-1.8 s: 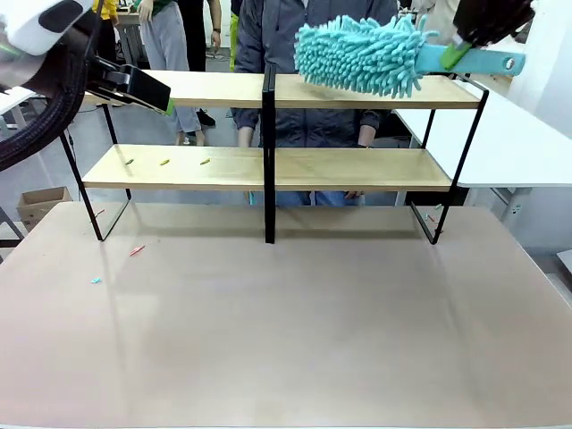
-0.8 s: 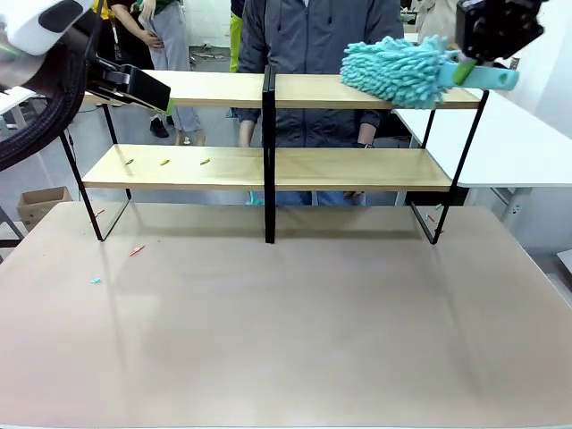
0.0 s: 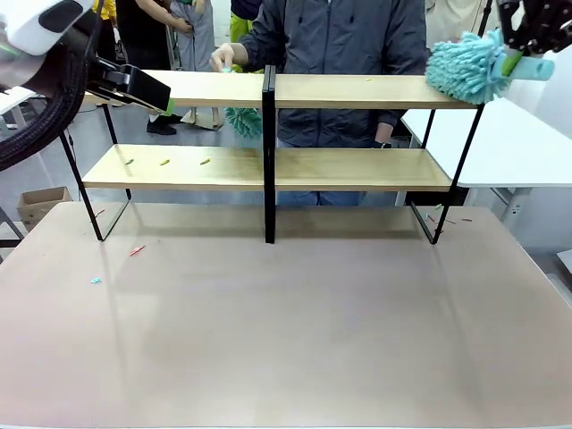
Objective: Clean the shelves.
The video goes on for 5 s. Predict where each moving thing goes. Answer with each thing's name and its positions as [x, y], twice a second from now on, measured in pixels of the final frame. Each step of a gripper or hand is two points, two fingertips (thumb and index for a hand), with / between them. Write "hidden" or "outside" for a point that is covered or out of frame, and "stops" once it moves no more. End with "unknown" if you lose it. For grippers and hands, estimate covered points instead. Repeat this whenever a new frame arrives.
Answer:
light blue microfiber duster: [481, 68] [469, 38] [550, 16] [565, 6] [562, 12] [528, 23] [476, 34] [425, 45] [428, 53] [431, 61] [432, 53]
teal green microfiber duster: [241, 112] [226, 134] [172, 138] [122, 141] [82, 152] [111, 167] [185, 184] [259, 200] hidden hidden hidden
small yellow clip: [130, 162] [130, 162] [130, 162] hidden [80, 232] stops
small yellow clip: [164, 162] [164, 162] hidden hidden [106, 225] stops
small yellow clip: [205, 162] [205, 162] hidden hidden [111, 213] stops
hand on the left: [228, 67]/[218, 71] [243, 83]/[235, 88] [205, 101]/[195, 105] [180, 109]/[170, 115] [157, 119]/[143, 119] [174, 138]/[160, 138] [216, 163]/[207, 167] [258, 189]/[254, 196] [259, 193]/[253, 200] [259, 198]/[253, 204] [263, 195]/[258, 201]
hand on the right: [369, 178]/[364, 187] [368, 175]/[363, 184] [367, 177]/[362, 186] [366, 175]/[360, 184] [366, 173]/[360, 182] [363, 176]/[357, 185] [358, 181]/[351, 190] [354, 186]/[346, 195] [360, 189]/[356, 198] [367, 192]/[366, 202] [372, 191]/[370, 201]
robot's right gripper: [496, 83]/[488, 82] [504, 61]/[497, 58] outside outside outside outside [469, 58]/[465, 58] [466, 71]/[461, 70] [429, 72]/[422, 71] [437, 76]/[430, 75] [497, 74]/[489, 72]

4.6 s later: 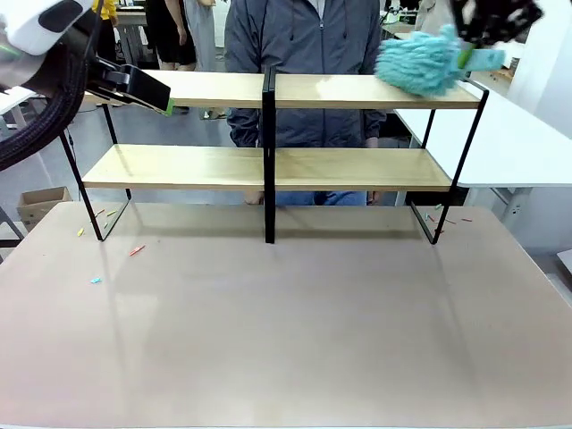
light blue microfiber duster: [432, 63] [432, 50] [433, 38] [442, 20] [512, 4] [548, 12] [511, 25] [474, 38] [483, 56] [498, 67] [526, 51]
small yellow clip: hidden hidden hidden [449, 87] [449, 87] [449, 87] [449, 87] [449, 87] hidden hidden [475, 206]
hand on the left: [259, 198]/[253, 205] [264, 194]/[259, 200] [269, 189]/[264, 196] [275, 186]/[271, 193] [282, 186]/[278, 194] stops
hand on the right: [368, 193]/[368, 203] [372, 190]/[370, 200] [377, 188]/[373, 197] [380, 186]/[375, 195] stops
robot's right gripper: [455, 78]/[448, 77] [490, 69]/[481, 67] [463, 57]/[456, 54] [464, 37]/[459, 33] outside outside outside [512, 73]/[507, 71] [497, 82]/[492, 80] [545, 76]/[536, 74] [546, 65]/[538, 63]

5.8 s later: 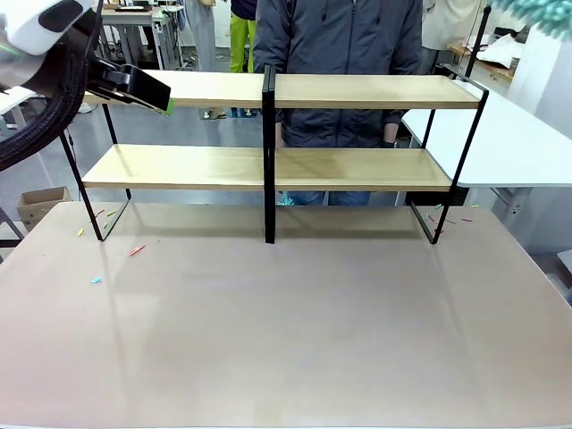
light blue microfiber duster: [554, 11] hidden hidden hidden [569, 4] [536, 63] [467, 167] [425, 226] [422, 248] [420, 293] [418, 310]
robot's left gripper: [155, 118]/[104, 105] [155, 118]/[104, 105] [155, 118]/[104, 105] [155, 118]/[104, 105] [155, 118]/[104, 105] [155, 152]/[110, 137] [75, 187]/[66, 203] [105, 225]/[108, 255] [115, 231]/[115, 261] stops
robot's right gripper: outside outside outside outside outside outside [532, 205]/[536, 207] [489, 228]/[491, 230] [497, 243]/[500, 244] [499, 241]/[515, 246] [507, 203]/[524, 194]

